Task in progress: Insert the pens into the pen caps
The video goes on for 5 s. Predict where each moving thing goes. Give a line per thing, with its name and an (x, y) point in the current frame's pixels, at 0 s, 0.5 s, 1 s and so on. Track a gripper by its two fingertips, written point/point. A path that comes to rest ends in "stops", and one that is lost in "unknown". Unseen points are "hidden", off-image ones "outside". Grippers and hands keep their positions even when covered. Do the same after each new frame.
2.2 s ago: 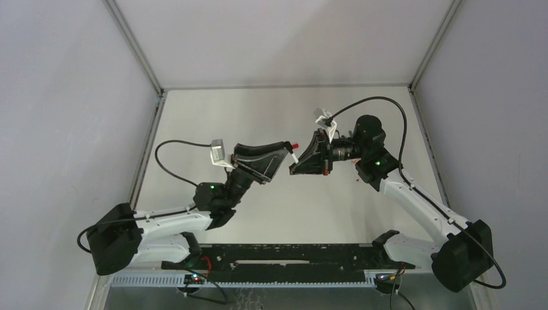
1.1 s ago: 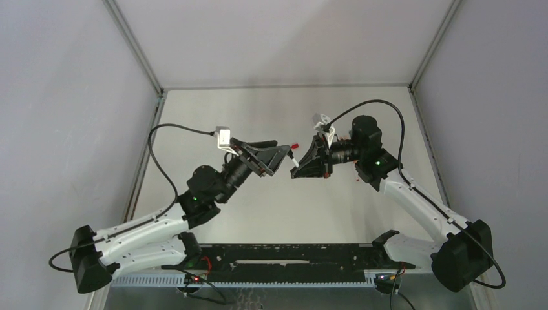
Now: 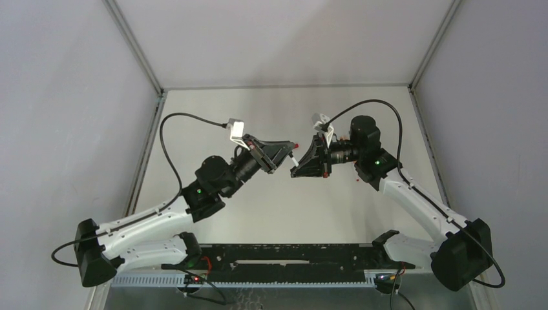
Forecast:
black pen cap: (289, 152) (291, 155) (293, 158) (295, 160) (293, 157) (290, 154) (296, 146) (302, 138) (308, 143) (313, 144) (318, 144)
white pen with black tip: (297, 164) (299, 167) (301, 170) (302, 172) (300, 169) (299, 166) (304, 157) (309, 149) (314, 154) (319, 154) (324, 155)
robot's left gripper: (291, 142)/(292, 143) (297, 144)/(298, 144) (298, 152)/(299, 153) (297, 153)/(298, 154) (285, 148)/(291, 153) (272, 147)/(286, 155) (248, 144)/(273, 153) (241, 150)/(266, 157) stops
robot's right gripper: (292, 173)/(292, 173) (294, 173)/(294, 173) (296, 182)/(296, 181) (297, 182)/(297, 182) (293, 176)/(293, 176) (295, 174)/(295, 174) (300, 165)/(300, 165) (307, 156)/(307, 156) (313, 162)/(313, 162) (321, 161)/(321, 161) (326, 161)/(327, 161)

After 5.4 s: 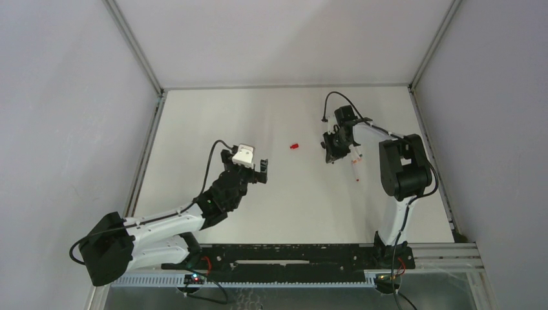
robot's left gripper: (241, 152)/(266, 159) (241, 152)/(266, 159) (241, 152)/(266, 159) (239, 150)/(264, 156) (256, 133)/(277, 142) (291, 107)/(306, 116) (291, 125)/(298, 129) (292, 134)/(299, 139) (293, 139)/(299, 143) stops
robot's right gripper: (327, 161)/(330, 160) (327, 161)/(331, 160) (330, 152)/(334, 152) (337, 138)/(340, 136) (332, 137)/(340, 126) (337, 145)/(346, 137) (340, 146)/(349, 140) stops

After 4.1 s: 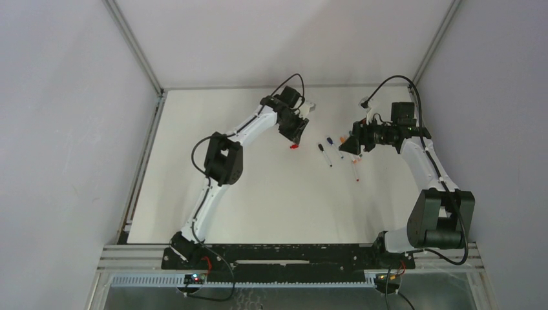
red pen cap: (294, 146) (294, 146) (294, 146) (295, 147) (289, 154) (278, 167) (277, 169) (276, 169) hidden (275, 170) (276, 166)
robot's left gripper: (294, 140)/(299, 143) (294, 142)/(299, 145) (294, 143)/(298, 145) (296, 145)/(298, 146) (293, 148)/(295, 149) (278, 166)/(282, 166) (277, 166)/(283, 167) (275, 166)/(279, 167) (276, 167)/(276, 167) (277, 159)/(278, 159) (277, 158)/(277, 158)
robot's right gripper: (339, 147)/(348, 142) (339, 148)/(348, 142) (339, 148)/(348, 142) (339, 147)/(347, 141) (339, 146)/(347, 140) (339, 147)/(346, 141) (338, 148)/(346, 141) (338, 148)/(345, 142) (338, 149)/(345, 142) (343, 154)/(352, 148) (351, 165)/(355, 164)

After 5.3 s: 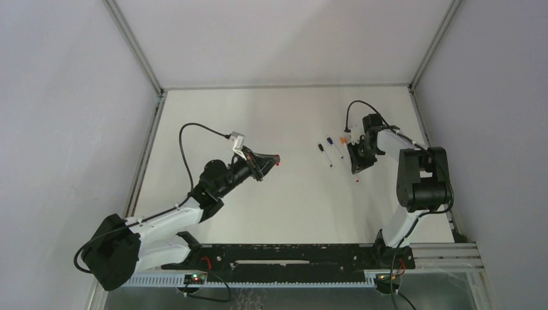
red pen cap: (277, 161) (278, 160) (278, 162) (276, 167) (273, 176) (271, 180) (271, 180) hidden (271, 180) (271, 180) hidden
white pen with red tip: (355, 171) (356, 171) (356, 171) (346, 167) (336, 163) (331, 162) (329, 162) (320, 167) (314, 171) stops
robot's left gripper: (277, 157)/(277, 157) (278, 156)/(278, 156) (278, 157)/(278, 157) (277, 161)/(277, 161) (274, 170)/(274, 170) (270, 178)/(273, 178) (261, 176)/(271, 176) (270, 162)/(280, 165) (294, 161)/(298, 167) (306, 158)/(308, 161) (312, 161)/(313, 162)
robot's right gripper: (352, 172)/(355, 171) (352, 172)/(356, 171) (353, 172)/(353, 172) (347, 162)/(347, 162) (333, 162)/(333, 162) (330, 160)/(330, 160) (327, 161)/(327, 161) (320, 165)/(320, 165) (313, 171)/(313, 171) stops

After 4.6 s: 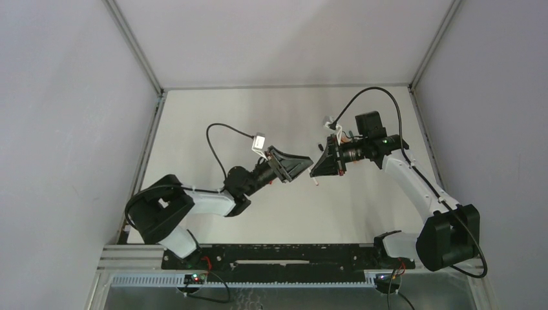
robot's left gripper: (308, 158)/(311, 161) (313, 161)/(313, 162) (309, 154)/(309, 154) (306, 148)/(306, 148) (307, 149)/(307, 149) (305, 148)/(307, 149) (273, 154)/(278, 158) (258, 171)/(273, 170) (265, 173)/(273, 173) (266, 174)/(273, 175) (269, 177)/(274, 177)

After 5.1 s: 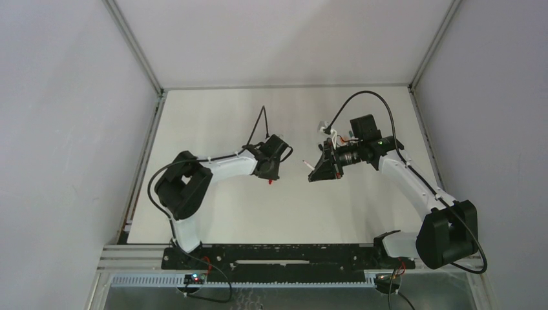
red pen cap: (271, 180) (269, 181) (269, 170) (267, 156) (272, 153) (285, 146) (293, 144) (296, 146) stops
robot's left gripper: (270, 177)/(274, 177) (271, 177)/(273, 177) (269, 164)/(271, 164) (265, 150)/(267, 151) (268, 149)/(269, 151) (280, 141)/(281, 143) (289, 139)/(290, 141) (292, 141)/(293, 143) stops
robot's right gripper: (309, 179)/(309, 178) (309, 179)/(309, 178) (310, 179)/(310, 178) (309, 170)/(308, 169) (304, 181)/(304, 180) (303, 178)/(303, 177) (302, 176)/(302, 174) (302, 173)/(301, 171) (302, 171)/(302, 170) stops

